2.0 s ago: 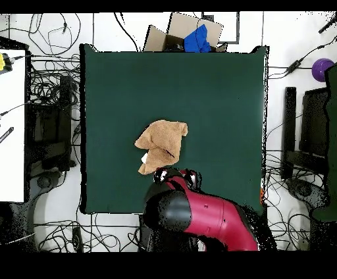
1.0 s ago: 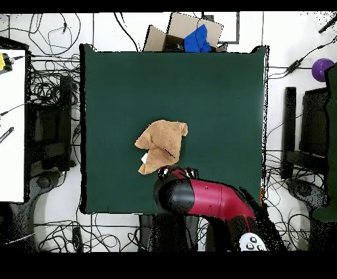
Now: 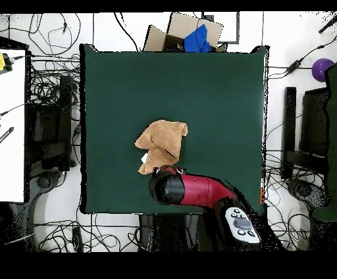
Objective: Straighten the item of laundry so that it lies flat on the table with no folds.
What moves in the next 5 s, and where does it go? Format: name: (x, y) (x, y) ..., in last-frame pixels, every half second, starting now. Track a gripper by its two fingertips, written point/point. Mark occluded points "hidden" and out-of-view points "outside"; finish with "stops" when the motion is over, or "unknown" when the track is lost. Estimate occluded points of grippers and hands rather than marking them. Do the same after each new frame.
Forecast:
gripper: (164, 170)/(174, 169) (165, 168)/(175, 168) (163, 166)/(173, 165) (163, 159)/(173, 158) (165, 161)/(175, 160) (169, 170)/(179, 169) (173, 172)/(183, 172) (173, 168)/(182, 168) (172, 160)/(181, 160) (169, 154)/(179, 155) (168, 146)/(178, 147)

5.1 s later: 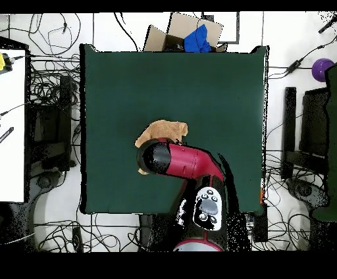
gripper: (168, 144)/(178, 144) (169, 135)/(179, 135) (162, 135)/(171, 135) (162, 135)/(172, 136) (163, 132)/(172, 133) (167, 127)/(176, 129) (167, 120)/(177, 122) (163, 117)/(173, 120) (157, 115)/(167, 118) (157, 117)/(166, 120) (160, 118)/(170, 121)

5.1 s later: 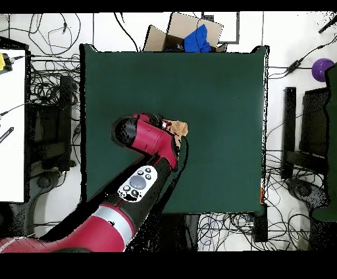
gripper: (160, 118)/(170, 121) (158, 117)/(167, 121) (153, 119)/(162, 122) (154, 122)/(163, 125) (157, 122)/(166, 125) (165, 121)/(174, 124) (172, 121)/(181, 125) (174, 122)/(183, 126) (175, 122)/(184, 126) (175, 121)/(183, 125) (173, 119)/(182, 123)

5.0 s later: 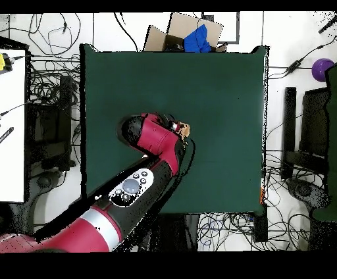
gripper: (174, 119)/(182, 123) (169, 118)/(178, 122) (165, 118)/(174, 122) (165, 118)/(173, 123) (161, 119)/(170, 123) (159, 120)/(168, 124) (160, 120)/(168, 124) (164, 124)/(173, 128) (169, 133)/(178, 137) (169, 134)/(178, 137) (173, 130)/(181, 133)

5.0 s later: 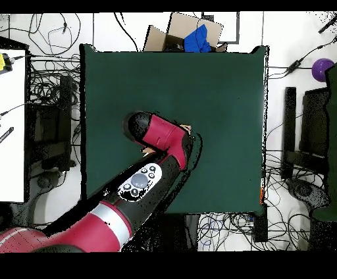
gripper: (175, 129)/(182, 132) (182, 130)/(182, 130) (182, 130)/(182, 130) (180, 134)/(180, 134) (176, 139)/(176, 139) (174, 132)/(174, 132) (176, 129)/(176, 129) (178, 127)/(178, 127) (181, 123)/(181, 123) (179, 125)/(179, 125) (179, 126)/(179, 126)

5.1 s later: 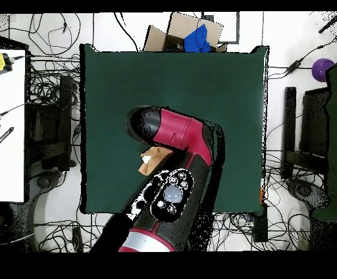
gripper: (178, 126)/(178, 126) (171, 125)/(173, 126) (166, 124)/(177, 127) (166, 124)/(177, 127) (164, 126)/(174, 128) (154, 131)/(164, 133) (154, 137)/(164, 138) (161, 138)/(170, 140) (171, 144)/(180, 147) (172, 151)/(180, 156) (173, 152)/(181, 157)

